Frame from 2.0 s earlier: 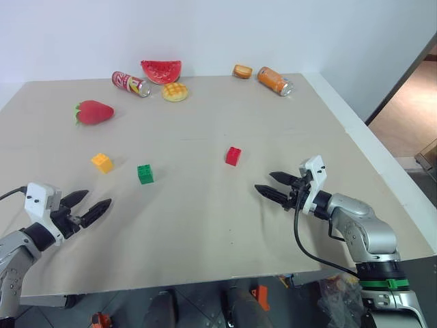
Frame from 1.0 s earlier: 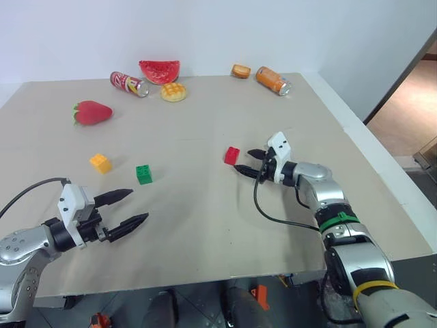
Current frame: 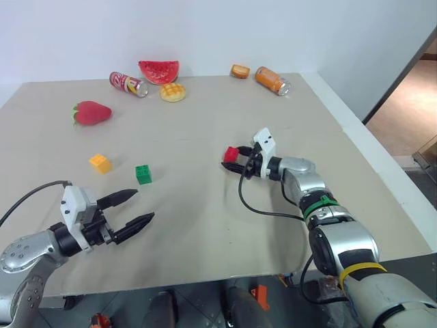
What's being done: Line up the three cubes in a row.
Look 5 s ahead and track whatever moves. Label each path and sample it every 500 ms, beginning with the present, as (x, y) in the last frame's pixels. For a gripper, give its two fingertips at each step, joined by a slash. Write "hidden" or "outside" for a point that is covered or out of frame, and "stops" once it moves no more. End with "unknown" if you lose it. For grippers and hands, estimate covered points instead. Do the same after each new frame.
red cube: (231, 156) (222, 168) (214, 192) (206, 199) (208, 208) (210, 208) stops
left gripper: (138, 191)/(155, 213) (120, 196)/(137, 214) (111, 197)/(127, 213) (119, 196)/(133, 213) (124, 197)/(138, 214) (126, 197)/(140, 214) (130, 192)/(146, 206) (135, 179)/(157, 186) (137, 172)/(160, 177) (135, 169)/(158, 173) (140, 169)/(158, 172)
right gripper: (233, 148)/(221, 163) (223, 158)/(217, 173) (212, 181)/(211, 196) (205, 188)/(204, 204) (205, 198)/(205, 214) (213, 193)/(214, 212) (227, 178)/(228, 202) (235, 163)/(233, 187) stops

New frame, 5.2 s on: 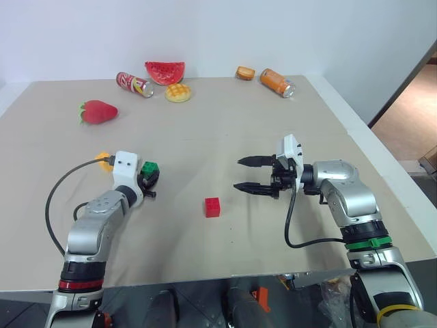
green cube: (150, 172) (157, 179) (167, 193) (169, 205) (171, 210) stops
left gripper: (142, 169)/(158, 172) (153, 174)/(165, 182) (167, 186)/(173, 200) (171, 196)/(175, 213) (173, 202)/(175, 218) (178, 200)/(179, 222) (161, 197)/(162, 226) (112, 174)/(127, 189) (90, 173)/(115, 174) (92, 164)/(118, 167) (96, 156)/(124, 161)
right gripper: (237, 162)/(233, 185) (238, 163)/(234, 187) (239, 165)/(235, 189) (245, 172)/(242, 198) (247, 174)/(244, 201) (247, 173)/(244, 200) (245, 172)/(242, 198) (237, 160)/(232, 184) (232, 159)/(226, 183) (232, 160)/(226, 185) (231, 156)/(223, 181)

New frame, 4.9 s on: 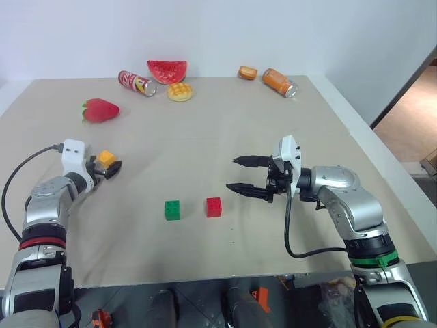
yellow cube: (106, 161) (106, 161) (109, 163) (109, 163) (112, 163) (138, 182) (132, 198) (131, 209) (131, 212) stops
left gripper: (96, 156)/(122, 161) (98, 156)/(129, 161) (100, 160)/(132, 167) (98, 160)/(129, 167) (107, 155)/(123, 159) (141, 172)/(150, 184) (140, 189)/(143, 203) (141, 200)/(141, 213) (142, 202)/(143, 218) (141, 196)/(143, 223) (116, 188)/(122, 217)
right gripper: (232, 161)/(226, 185) (226, 145)/(216, 169) (223, 152)/(214, 176) (221, 158)/(212, 182) (218, 161)/(211, 187) (219, 166)/(213, 191) (226, 171)/(222, 198) (228, 172)/(223, 199) (229, 171)/(224, 199) (231, 170)/(226, 198) (236, 165)/(231, 193)

